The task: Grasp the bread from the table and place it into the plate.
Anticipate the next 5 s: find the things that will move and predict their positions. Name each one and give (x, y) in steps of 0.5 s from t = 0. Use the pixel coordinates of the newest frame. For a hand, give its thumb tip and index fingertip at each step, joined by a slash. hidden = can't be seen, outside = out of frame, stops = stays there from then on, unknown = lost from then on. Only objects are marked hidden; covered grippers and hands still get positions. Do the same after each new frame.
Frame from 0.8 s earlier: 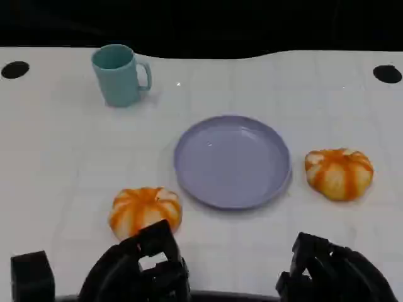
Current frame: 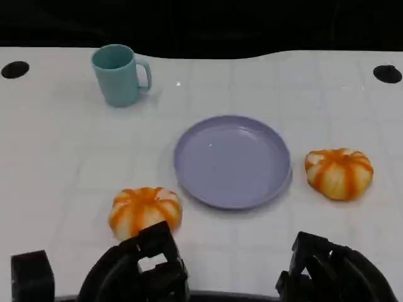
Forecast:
orange striped bread bun: (145, 216) (145, 216) (145, 216) (145, 216) (145, 216) (145, 216) (145, 216) (147, 209) (147, 204) (144, 184) (142, 163)
left black robot hand: (186, 274)/(180, 264) (190, 270)/(193, 244) (184, 267)/(195, 202) (169, 254)/(180, 171) (164, 242)/(174, 168) (160, 239)/(171, 176) (156, 237)/(167, 185) (159, 231)/(169, 186) (173, 223)/(170, 188) (169, 204)/(167, 170) (165, 185)/(163, 152)
right black robot hand: (279, 285)/(292, 276) (278, 286)/(291, 276) (273, 287)/(286, 277) (271, 285)/(283, 275) (271, 285)/(283, 275) (272, 286)/(285, 276) (274, 286)/(286, 276) (274, 287)/(286, 277) (274, 286)/(286, 276) (275, 286)/(288, 276) (277, 285)/(290, 275)

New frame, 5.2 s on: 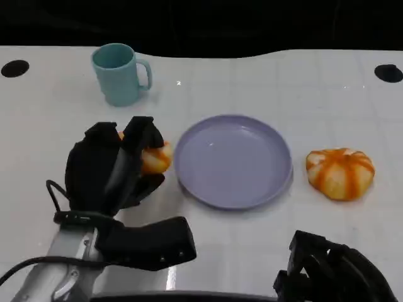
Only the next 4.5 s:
orange striped bread bun: (140, 155) (177, 146) (208, 142) (213, 154) (218, 166) (221, 174) stops
left black robot hand: (164, 177)/(162, 145) (197, 168)/(199, 136) (222, 161)/(230, 127) (216, 163)/(236, 124) (210, 166)/(241, 120) (206, 179)/(235, 137) (204, 209)/(211, 184) (201, 236)/(191, 225) (195, 252)/(186, 242) (188, 268)/(181, 260)

